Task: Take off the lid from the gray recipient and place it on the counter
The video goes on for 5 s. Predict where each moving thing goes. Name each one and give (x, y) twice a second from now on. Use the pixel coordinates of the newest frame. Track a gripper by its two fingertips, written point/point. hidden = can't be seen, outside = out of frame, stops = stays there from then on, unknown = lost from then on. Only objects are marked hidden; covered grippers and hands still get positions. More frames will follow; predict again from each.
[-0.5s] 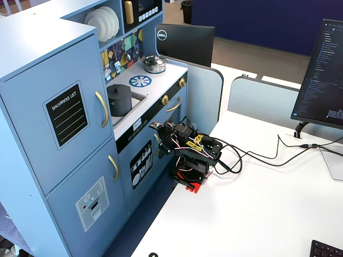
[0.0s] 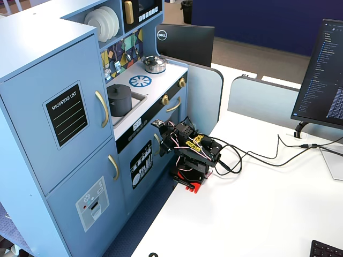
gray round lid: (118, 92) (118, 92) (118, 92) (118, 92) (118, 92) (118, 92) (118, 90) (135, 73) (147, 78) (149, 86) (149, 87)
black robot gripper: (160, 157)/(160, 155) (149, 136)/(151, 133) (138, 115)/(142, 111) (127, 98)/(133, 92) (117, 94)/(124, 89) (111, 92)/(116, 87) (110, 90)/(113, 88) (130, 72)/(132, 70) (143, 77)/(145, 75) (144, 84)/(148, 82) (139, 86)/(150, 82)

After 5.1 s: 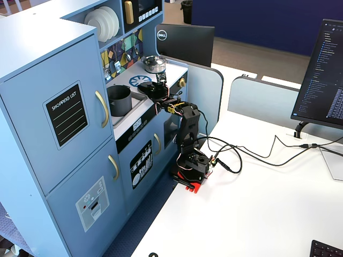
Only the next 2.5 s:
black robot gripper: (138, 86)/(151, 82) (146, 109)/(154, 105) (154, 131)/(157, 128) (160, 150)/(160, 147) (161, 158)/(160, 155) (160, 157)/(160, 155)

